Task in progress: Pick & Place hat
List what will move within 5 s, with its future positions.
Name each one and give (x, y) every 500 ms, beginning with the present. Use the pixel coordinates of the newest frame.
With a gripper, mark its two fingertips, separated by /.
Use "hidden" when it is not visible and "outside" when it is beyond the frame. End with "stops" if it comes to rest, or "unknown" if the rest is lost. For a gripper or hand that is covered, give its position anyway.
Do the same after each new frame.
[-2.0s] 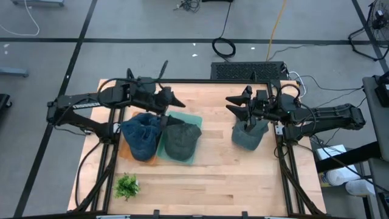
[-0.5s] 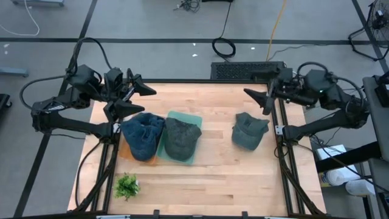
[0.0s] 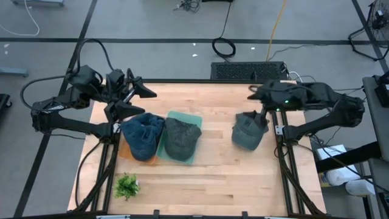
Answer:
gray-green baseball cap: (250, 131) (250, 131) (250, 131) (250, 131) (250, 131) (250, 131) (249, 130) (241, 130) (233, 125) (229, 118) (223, 110)
robot's left gripper: (157, 95)/(145, 110) (157, 98)/(144, 113) (156, 100)/(144, 114) (156, 100)/(143, 114) (155, 104)/(140, 119) (155, 107)/(139, 119) (154, 108)/(139, 119) (154, 108)/(139, 119) (155, 105)/(140, 117) (157, 103)/(145, 110) (164, 94)/(157, 96)
robot's right gripper: (243, 113)/(248, 99) (239, 131)/(243, 117) (243, 143)/(249, 129) (242, 154)/(248, 141) (238, 156)/(244, 145) (243, 151)/(249, 141) (249, 142)/(254, 134) (251, 137)/(251, 136) (242, 133)/(242, 133) (243, 120)/(243, 120) (241, 105)/(241, 105)

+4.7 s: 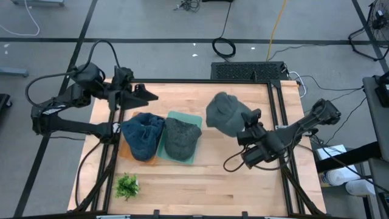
gray-green baseball cap: (227, 114) (220, 107) (219, 100) (214, 94) (202, 96) (200, 99) (198, 100) (196, 100) (190, 101) (175, 101) (150, 107)
robot's left gripper: (158, 99)/(148, 104) (169, 94)/(163, 96) (179, 92)/(176, 94) (177, 78)/(177, 76) (178, 82)/(177, 79) (179, 86)/(177, 85) (180, 90)/(179, 89) (179, 90)/(178, 90) (174, 90)/(173, 90) (160, 91)/(159, 91) (139, 98)/(138, 99)
robot's right gripper: (242, 113)/(242, 113) (238, 104)/(238, 104) (237, 102)/(237, 102) (233, 90)/(233, 90) (223, 91)/(223, 91) (221, 93)/(221, 93) (218, 96)/(218, 96) (218, 96)/(218, 96) (217, 97)/(217, 96) (218, 99)/(223, 91) (202, 133)/(202, 124)

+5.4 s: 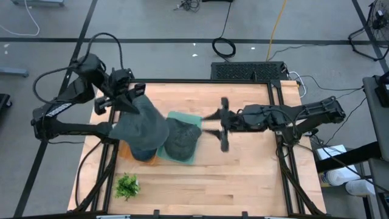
gray-green baseball cap: (141, 125) (149, 117) (156, 118) (162, 127) (168, 131) (173, 135) (176, 142) (177, 140) (177, 143) (179, 141) (180, 141)
robot's left gripper: (140, 112)/(139, 112) (151, 112)/(151, 113) (157, 107)/(157, 108) (165, 120)/(165, 121) (168, 128)/(168, 129) (171, 131)/(171, 132) (168, 140)/(168, 140) (170, 139)/(169, 140) (174, 140)/(174, 140) (180, 128)/(179, 129) (180, 135)/(179, 136)
robot's right gripper: (201, 130)/(201, 121) (202, 101)/(205, 93) (206, 81)/(211, 75) (211, 74)/(215, 68) (215, 65)/(221, 60) (215, 64)/(219, 58) (222, 64)/(227, 60) stops

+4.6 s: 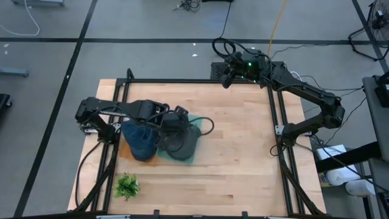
robot's left gripper: (180, 131)/(179, 132) (182, 135)/(181, 135) (186, 127)/(186, 127) (185, 127)/(184, 130) (186, 121)/(183, 132) (184, 118)/(184, 133) (186, 107)/(187, 123) (168, 90)/(169, 107) (157, 93)/(156, 110) (146, 100)/(145, 116) (140, 103)/(140, 117)
robot's right gripper: (221, 66)/(225, 61) (221, 65)/(226, 60) (221, 65)/(226, 60) (221, 65)/(226, 60) (221, 65)/(226, 60) (221, 65)/(226, 60) (211, 73)/(213, 67) (210, 76)/(212, 70) (223, 88)/(223, 81) (245, 105)/(244, 98) (249, 114)/(249, 108)

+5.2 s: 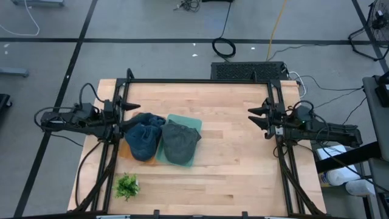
robot's left gripper: (141, 106)/(141, 120) (140, 108)/(140, 121) (140, 108)/(141, 121) (147, 110)/(148, 123) (150, 114)/(151, 126) (152, 117)/(154, 129) stops
robot's right gripper: (248, 116)/(248, 110) (245, 117)/(245, 111) (241, 118)/(242, 114) stops

